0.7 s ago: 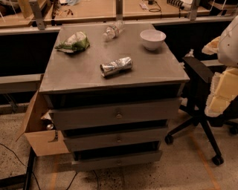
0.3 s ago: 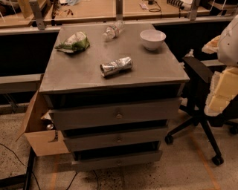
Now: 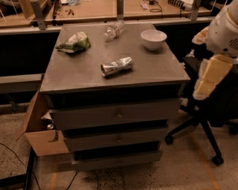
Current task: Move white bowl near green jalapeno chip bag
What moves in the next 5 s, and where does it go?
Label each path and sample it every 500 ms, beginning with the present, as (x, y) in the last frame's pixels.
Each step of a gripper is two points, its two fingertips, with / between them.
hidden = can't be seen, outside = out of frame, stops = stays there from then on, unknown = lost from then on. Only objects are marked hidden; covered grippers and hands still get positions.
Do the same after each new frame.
robot gripper with yellow fingers: (199, 97)/(193, 41) (181, 80)/(177, 32) (172, 72)/(173, 28) (167, 69)/(174, 27) (162, 66)/(176, 25) (156, 61)/(175, 26) (150, 56)/(170, 28) (146, 52)/(164, 30) (146, 46)/(156, 34) (145, 42)/(149, 37) (144, 43)/(148, 37)

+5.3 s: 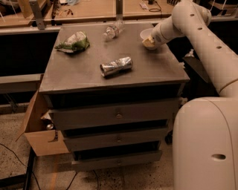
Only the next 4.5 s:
white bowl: (152, 39) (144, 37) (128, 33) (113, 34) (99, 37) (94, 42) (92, 45) stops
robot gripper with yellow fingers: (144, 43)/(148, 37) (137, 42)/(141, 36) (123, 39)/(127, 34) (110, 40)/(113, 34) (96, 44)/(100, 37) (92, 47)/(95, 40) (90, 53)/(92, 40) (93, 56)/(95, 35) (103, 53)/(109, 21) (114, 43)/(126, 11)

